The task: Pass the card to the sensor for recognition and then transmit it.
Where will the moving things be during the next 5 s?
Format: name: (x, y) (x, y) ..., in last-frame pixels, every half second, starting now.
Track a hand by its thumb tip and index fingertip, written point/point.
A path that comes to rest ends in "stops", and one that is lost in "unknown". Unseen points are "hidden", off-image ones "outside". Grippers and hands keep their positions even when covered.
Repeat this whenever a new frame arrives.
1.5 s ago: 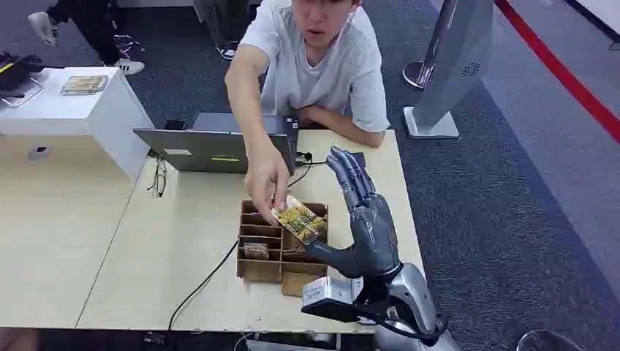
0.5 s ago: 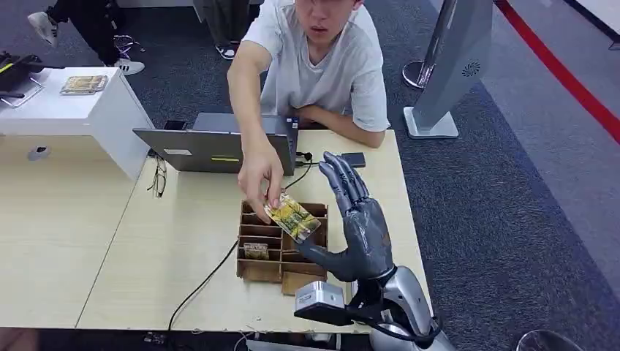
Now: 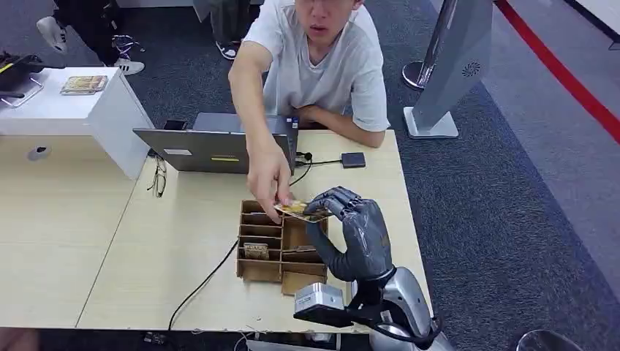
yellow picture card: (300, 210) (296, 221) (292, 231) (291, 238) (304, 275) (335, 286) (352, 289) (359, 291) (365, 290) (371, 290) (373, 289)
grey robot hand: (309, 224)/(304, 211) (305, 228)/(300, 217) (302, 231)/(297, 223) (301, 236)/(296, 229) (321, 270)/(314, 263) (348, 282)/(343, 273) (362, 286)/(356, 276) (366, 288)/(363, 278) (371, 287)/(368, 277) (377, 286)/(374, 276) (379, 284)/(376, 274)
human hand on the left: (287, 204)/(279, 220) (263, 165)/(253, 174) (239, 126)/(228, 128) (228, 115)/(216, 114) stops

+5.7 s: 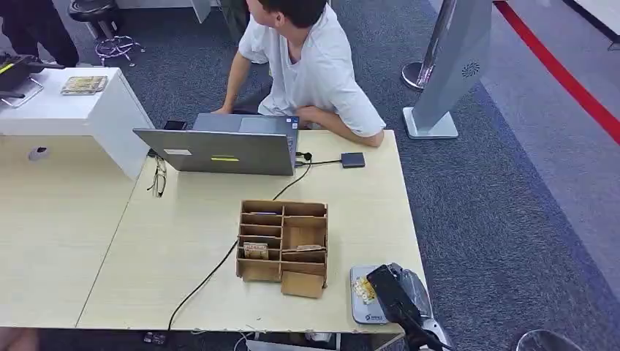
yellow picture card: (377, 286) (377, 283) (376, 281) (376, 278) (368, 263) (361, 248) (360, 239) (365, 233) (365, 221) (315, 217) (289, 215)
grey robot hand: (383, 281)/(381, 271) (382, 279)/(380, 269) (381, 277)/(379, 267) (381, 274)/(378, 265) (376, 263)/(372, 253) (371, 251)/(367, 241) (372, 247)/(368, 236) (377, 249)/(374, 235) (374, 234)/(370, 223) (323, 224)/(318, 215) (295, 219)/(287, 209)
human hand on the left: (225, 116)/(213, 115) (225, 116)/(213, 115) (225, 116)/(213, 115) (225, 116)/(213, 115) (225, 116)/(213, 115) (225, 116)/(213, 115) (222, 100)/(211, 101) (217, 72)/(208, 78) (256, 66)/(253, 80) (274, 144)/(287, 156) (269, 196)/(283, 210)

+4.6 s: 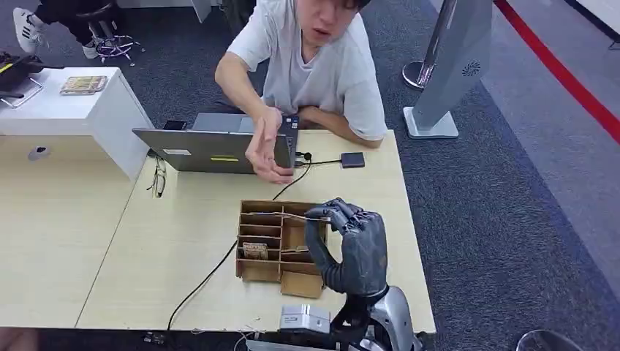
yellow picture card: (302, 216) (285, 215) (266, 207) (259, 138) hidden hidden hidden hidden hidden hidden hidden
grey robot hand: (311, 222)/(306, 214) (292, 219)/(283, 208) (268, 241)/(278, 186) (252, 254)/(277, 180) (253, 260)/(278, 184) (259, 265)/(280, 191) (264, 271)/(281, 197) (265, 273)/(282, 203) (264, 277)/(283, 208) (268, 281)/(283, 214) (276, 281)/(284, 218)
human hand on the left: (275, 163)/(292, 174) (267, 204)/(281, 219) (248, 203)/(266, 215) (270, 122)/(256, 144) (269, 102)/(254, 121) (260, 101)/(254, 115) (251, 100)/(254, 108) (268, 107)/(268, 114) (275, 110)/(273, 116) (280, 111)/(278, 116) (287, 111)/(284, 116)

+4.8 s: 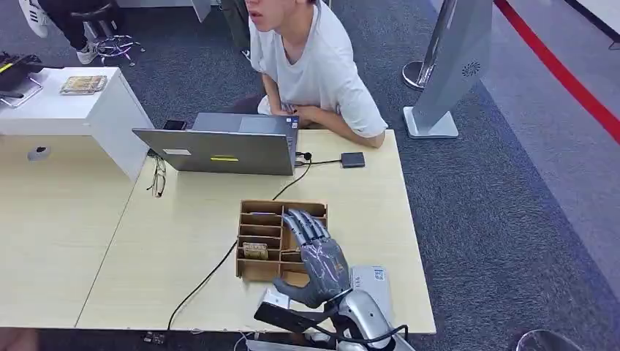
yellow picture card: (303, 253) (303, 253) (303, 253) (303, 253) (303, 253) (303, 253) (303, 253) (303, 253) (303, 253) (301, 244) (293, 201)
grey robot hand: (274, 281)/(284, 217) (279, 281)/(285, 219) (284, 281)/(286, 221) (290, 279)/(286, 223) (296, 279)/(291, 223) (302, 279)/(300, 223) (305, 277)/(306, 220) (304, 276)/(307, 219) (305, 272)/(307, 222) (306, 268)/(306, 229) (307, 265)/(306, 233)

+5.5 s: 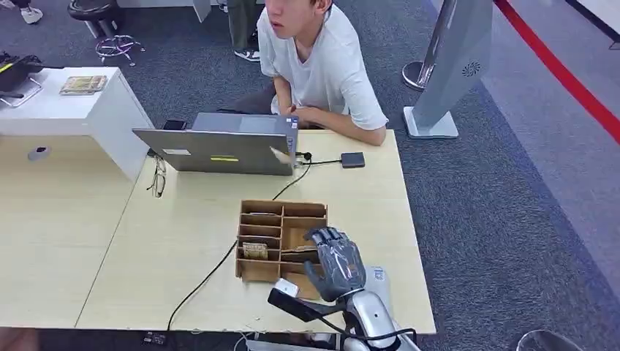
yellow picture card: (284, 158) hidden hidden hidden hidden hidden hidden (246, 101) (270, 101) (279, 98) (282, 96)
small beige patterned card: (309, 251) (309, 251) (309, 251) (309, 251) (309, 251) (309, 251) (309, 251) (309, 246) (309, 248) hidden (415, 252)
grey robot hand: (307, 263)/(305, 236) (307, 264)/(305, 235) (307, 263)/(305, 239) (306, 263)/(304, 238) (306, 262)/(303, 239) (306, 261)/(303, 242) (307, 261)/(304, 245) (309, 257)/(307, 247) (309, 254)/(309, 246) (309, 246)/(310, 239) (311, 235)/(312, 228)
human hand on the left: (292, 109)/(288, 115) (284, 111)/(278, 115) (263, 115)/(247, 114) (267, 103)/(261, 108) (262, 120)/(248, 130) (268, 135)/(258, 141) (263, 132)/(255, 139) (246, 103)/(243, 110) (273, 99)/(268, 105) (285, 96)/(274, 106) (289, 94)/(275, 105)
human hand on the right: (294, 110)/(290, 115) (291, 108)/(287, 115) (286, 110)/(283, 115) (291, 109)/(288, 114) (292, 109)/(288, 114) (292, 108)/(288, 113) (294, 103)/(288, 112) (288, 97)/(280, 107) (284, 93)/(278, 107) (284, 97)/(278, 109) (284, 99)/(278, 109)

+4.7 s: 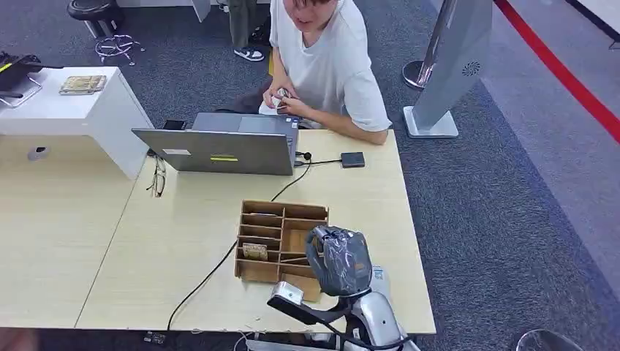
yellow picture card: (281, 97) (282, 96) (279, 96) (276, 95) (278, 99) (300, 120) (310, 170) (310, 214) (307, 219) (306, 219) hidden
grey robot hand: (309, 242)/(310, 235) (312, 230)/(314, 223) (305, 238)/(313, 213) (298, 247)/(312, 202) (289, 256)/(306, 196) (274, 264)/(278, 205) (267, 270)/(264, 212) (266, 272)/(258, 216) (264, 271)/(255, 214) (265, 262)/(260, 205) (279, 257)/(270, 202)
human hand on the left: (288, 95)/(274, 106) (290, 94)/(275, 105) (282, 93)/(271, 102) (274, 92)/(268, 98) (274, 95)/(270, 100) (301, 112)/(296, 122) (304, 163)/(306, 173) (295, 209)/(304, 218) (282, 153)/(286, 166) (261, 78)/(256, 87) (257, 97)/(251, 103)

